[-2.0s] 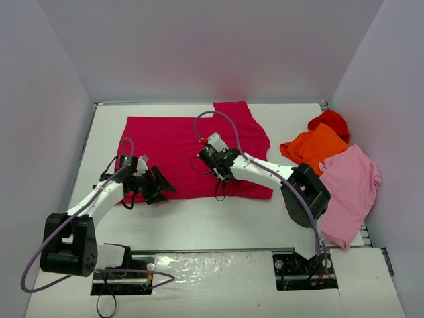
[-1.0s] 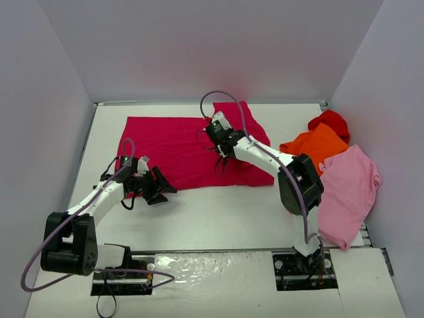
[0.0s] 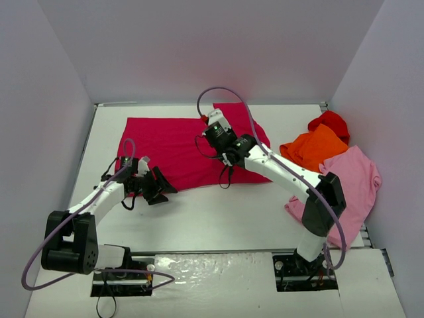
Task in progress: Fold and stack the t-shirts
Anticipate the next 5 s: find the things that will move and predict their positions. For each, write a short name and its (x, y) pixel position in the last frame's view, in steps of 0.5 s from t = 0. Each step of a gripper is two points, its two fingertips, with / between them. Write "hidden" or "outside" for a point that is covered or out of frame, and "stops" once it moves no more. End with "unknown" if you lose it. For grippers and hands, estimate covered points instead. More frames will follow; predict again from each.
robot's right gripper: (233, 146)/(233, 146) (232, 167)/(232, 167) (231, 170)/(231, 170) (233, 164)/(233, 164) (233, 155)/(233, 155) (229, 152)/(229, 152) (232, 149)/(232, 149) (230, 148)/(230, 148) (229, 149)/(244, 142) (229, 166)/(244, 161) (220, 171)/(232, 166)

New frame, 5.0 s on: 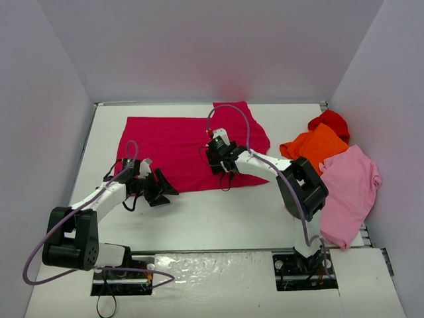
robot's left gripper: (171, 201)/(177, 194) (169, 201)/(176, 195) (169, 202)/(176, 195) (169, 202)/(176, 196) (169, 202)/(176, 196) (170, 202)/(177, 196) (170, 202)/(177, 196) (170, 202)/(177, 196) (165, 193)/(168, 191) (116, 182)/(122, 177) (103, 200)/(109, 194)
robot's right gripper: (220, 169)/(233, 164) (221, 169)/(232, 165) (231, 163)/(237, 162) (234, 162)/(234, 162) (235, 151)/(235, 151) (235, 137)/(235, 137) (240, 138)/(241, 137) (242, 132)/(250, 130) (216, 152)/(220, 151) (163, 182)/(172, 175) (135, 197)/(140, 190)

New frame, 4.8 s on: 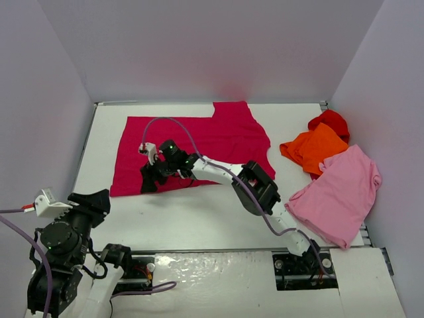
robot's left gripper: (100, 195)/(106, 189) (106, 201)/(112, 196) (115, 201)/(121, 196) (115, 202)/(121, 198) (116, 204)/(122, 199) (119, 204)/(125, 199) (121, 205)/(127, 201) (124, 206)/(130, 201) (127, 207)/(134, 202) stops
robot's right gripper: (141, 192)/(147, 184) (136, 198)/(139, 193) (134, 202)/(135, 199) (132, 197)/(135, 190) (136, 193)/(140, 186) (139, 188)/(139, 188) (138, 183)/(138, 183) (139, 157)/(139, 157) (143, 157)/(143, 157) (148, 161)/(159, 151) (129, 179)/(138, 167)

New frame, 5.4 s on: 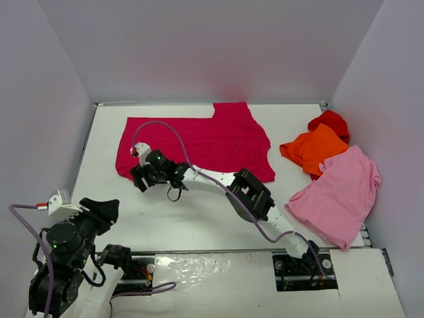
crimson t-shirt: (199, 146) (199, 146) (199, 146) (199, 146) (198, 146) (197, 147) (196, 151) stops
robot's left gripper: (110, 204)/(117, 199) (111, 210)/(118, 205) (112, 212)/(118, 207) (112, 212)/(119, 208) (113, 212)/(119, 208) (114, 213)/(121, 208) stops
robot's right gripper: (134, 185)/(144, 175) (130, 193)/(139, 188) (127, 186)/(136, 183) (136, 177)/(145, 175) (133, 177)/(141, 175) (135, 187)/(135, 187) (137, 195)/(137, 195) (128, 212)/(128, 212) (118, 199)/(118, 199) (123, 171)/(123, 171) (125, 168)/(125, 168)

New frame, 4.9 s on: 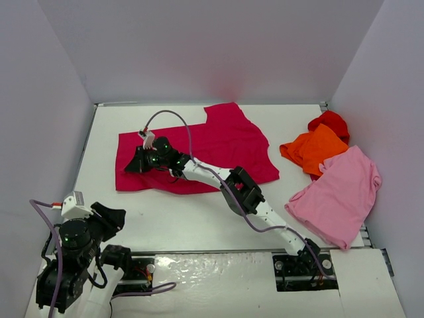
crimson t-shirt: (197, 154) (197, 154) (190, 161) (189, 164) (188, 167) (188, 167) (189, 167) (191, 166) (193, 165) (198, 164) (200, 163)
robot's left gripper: (116, 214)/(123, 210) (117, 214)/(123, 210) (118, 213)/(124, 208) (118, 212)/(124, 208) (116, 206)/(122, 203) (123, 176)/(124, 175) (161, 168)/(161, 168) (168, 171)/(168, 171) (171, 163)/(171, 163) (169, 165)/(169, 165) (170, 155)/(172, 154)
robot's right gripper: (125, 170)/(125, 170) (128, 170)/(128, 170) (127, 218)/(127, 218) (134, 221)/(134, 221) (135, 229)/(136, 228) (146, 219)/(155, 208) (201, 158)/(201, 158) (209, 158)/(209, 158) (216, 155)/(216, 155) (218, 155)/(224, 154) (202, 162)/(211, 160)

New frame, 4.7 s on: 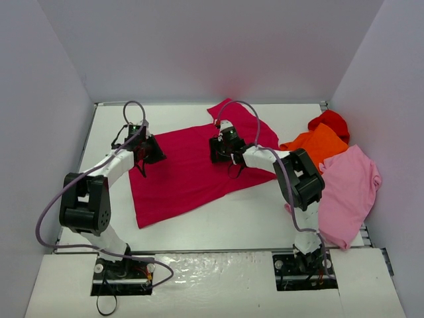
robot's left gripper: (166, 158)/(166, 157) (171, 159)/(172, 157) (173, 157)/(174, 155) (173, 156)/(174, 155) (173, 159)/(174, 157) (173, 159)/(174, 157) (173, 159)/(174, 157) (174, 159)/(175, 158) (174, 160)/(175, 159) (173, 163)/(176, 159) (172, 165)/(179, 158)
robot's right gripper: (211, 158)/(221, 156) (206, 172)/(214, 170) (215, 178)/(223, 175) (215, 187)/(222, 185) (215, 193)/(220, 191) (217, 194)/(217, 194) (217, 192)/(217, 192) (212, 195)/(218, 193) (211, 194)/(215, 193) (213, 193)/(213, 193) (206, 190)/(217, 189)

